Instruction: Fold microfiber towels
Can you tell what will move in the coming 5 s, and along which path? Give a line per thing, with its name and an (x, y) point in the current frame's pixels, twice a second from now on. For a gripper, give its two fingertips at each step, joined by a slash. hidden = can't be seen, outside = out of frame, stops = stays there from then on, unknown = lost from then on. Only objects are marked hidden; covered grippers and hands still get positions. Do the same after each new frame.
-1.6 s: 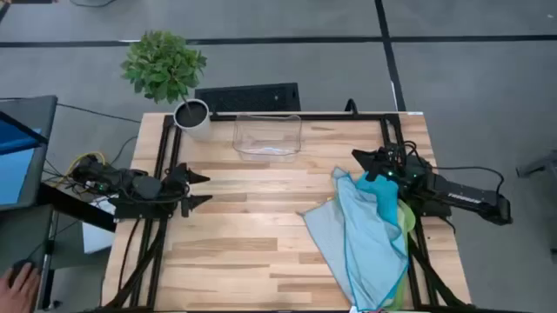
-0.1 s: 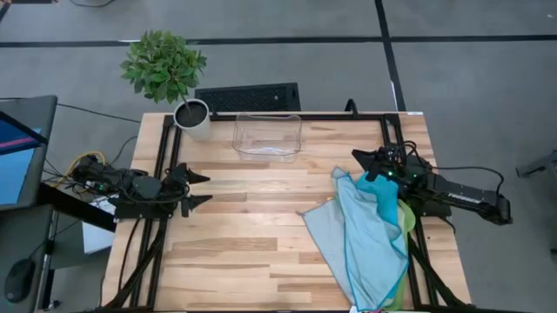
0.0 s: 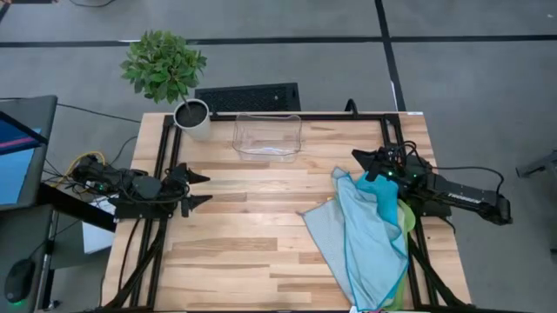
robot's left gripper: (211, 180)/(213, 196) (207, 169)/(213, 187) (206, 166)/(213, 185) (205, 162)/(212, 175) (198, 154)/(207, 162) (195, 152)/(205, 160) (198, 154)/(207, 163) (202, 154)/(203, 164) (201, 155)/(197, 165) (211, 158)/(208, 171) (230, 161)/(234, 180)
robot's right gripper: (351, 152)/(353, 150) (351, 152)/(353, 150) (350, 155)/(352, 152) (347, 165)/(347, 163) (348, 161)/(349, 159) (349, 157)/(350, 155) (349, 157)/(350, 155) (356, 152)/(356, 148) (362, 157)/(360, 154) (355, 168)/(356, 165) (373, 186)/(377, 185)

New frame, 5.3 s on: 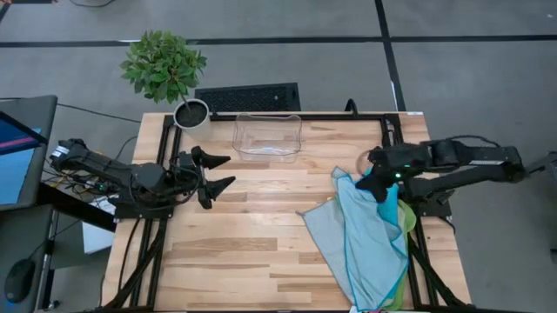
light blue microfiber towel: (372, 243) (372, 243) (372, 243) (372, 243) (372, 243) (372, 243) (372, 243) (371, 243) (365, 243) (359, 244) (356, 245)
robot's left gripper: (232, 157)/(236, 176) (231, 150)/(237, 168) (230, 148)/(237, 165) (231, 150)/(238, 168) (237, 154)/(246, 171) (241, 152)/(251, 166) (241, 152)/(251, 166) (241, 152)/(251, 166) (252, 164)/(260, 180) (279, 180)/(281, 199) (302, 204)/(298, 225)
robot's right gripper: (355, 187)/(356, 185) (342, 204)/(341, 199) (322, 202)/(322, 198) (356, 206)/(357, 203) (372, 198)/(381, 188) (371, 203)/(381, 195) (369, 204)/(375, 199) (365, 201)/(365, 201) (342, 201)/(342, 200) (331, 232)/(331, 231) (329, 245)/(329, 244)

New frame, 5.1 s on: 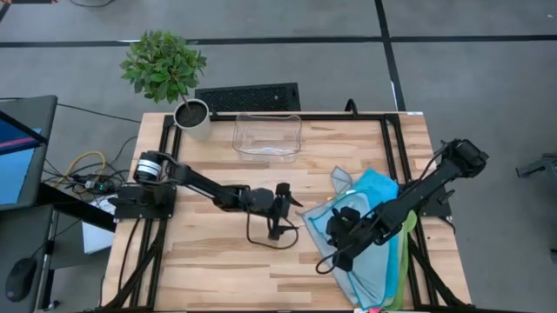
light blue microfiber towel: (356, 245) (352, 243) (351, 243) (347, 241) (344, 238) (343, 237) (343, 237) (343, 237) (330, 227) (315, 212) (301, 187)
robot's left gripper: (303, 207)/(300, 227) (310, 210)/(308, 230) (308, 206)/(306, 226) (304, 209)/(304, 216) (287, 204)/(287, 204) (284, 202)/(284, 202) (285, 202)/(285, 202) (285, 202)/(285, 202) (275, 195)/(275, 195) (230, 184)/(230, 184) (208, 160)/(208, 160)
robot's right gripper: (328, 243)/(328, 242) (323, 233)/(323, 232) (320, 228)/(320, 227) (319, 226)/(319, 225) (323, 222)/(324, 218) (352, 228)/(357, 217) (353, 225)/(358, 214) (353, 224)/(355, 218) (344, 216)/(345, 215) (345, 191)/(345, 190) (343, 155)/(343, 154)

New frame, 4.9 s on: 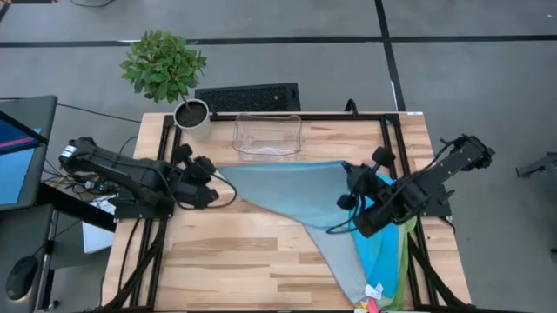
light blue microfiber towel: (298, 190) (310, 177) (309, 180) (308, 183) (307, 186) (307, 186) (306, 187) (300, 189) (295, 191) (277, 195) (267, 183)
robot's left gripper: (213, 165)/(213, 165) (187, 147)/(187, 147) (243, 171)/(243, 172) (282, 170)/(283, 182) (284, 167)/(285, 177) (285, 168)/(284, 178) (285, 168)/(285, 175) (284, 169)/(284, 169) (269, 168)/(269, 168) (226, 174)/(226, 174) (192, 147)/(192, 147)
robot's right gripper: (342, 162)/(343, 161) (338, 144)/(339, 143) (328, 180)/(329, 179) (327, 196)/(327, 195) (329, 198)/(329, 197) (328, 199)/(329, 197) (328, 199)/(329, 198) (328, 199)/(329, 198) (325, 198)/(325, 198) (312, 198)/(312, 198) (305, 163)/(305, 162)

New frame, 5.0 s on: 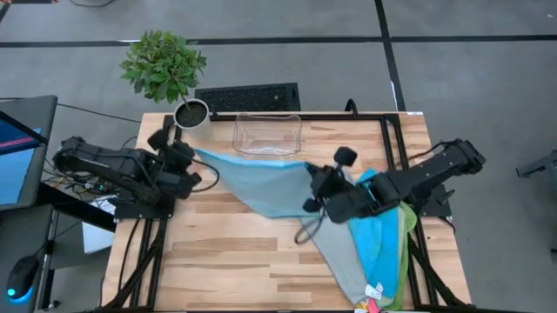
light blue microfiber towel: (267, 183) (247, 147) (257, 171) (266, 196) (268, 198) stops
robot's left gripper: (192, 147)/(192, 147) (176, 122)/(176, 122) (188, 151)/(188, 151) (199, 205)/(199, 205) (203, 237)/(203, 237) (209, 212)/(209, 212) (212, 189)/(212, 189) (213, 187)/(213, 187) stops
robot's right gripper: (305, 163)/(305, 162) (301, 133)/(302, 133) (305, 164)/(306, 163) (312, 210)/(313, 209) (312, 235)/(312, 234) (322, 216)/(323, 216) (322, 200)/(323, 199) (324, 195)/(325, 194) (325, 195)/(326, 193) (323, 191)/(324, 190) (321, 191)/(322, 190)

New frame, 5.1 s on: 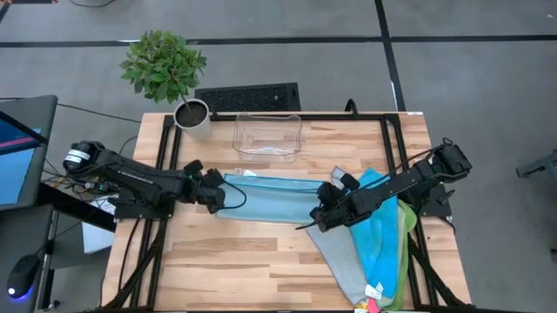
robot's left gripper: (215, 183)/(215, 183) (217, 176)/(217, 176) (219, 174)/(219, 174) (221, 175)/(221, 175) (222, 170)/(222, 170) (219, 167)/(222, 171) (220, 163)/(225, 171) (236, 162)/(241, 171) (232, 163)/(236, 169) (230, 163)/(234, 167) (240, 175)/(243, 180)
robot's right gripper: (322, 191)/(323, 190) (323, 187)/(324, 186) (322, 185)/(323, 184) (322, 185)/(323, 183) (323, 181)/(324, 180) (320, 181)/(323, 179) (318, 177)/(324, 171) (318, 176)/(324, 171) (321, 178)/(324, 175) (320, 176)/(324, 173) (320, 188)/(323, 183)

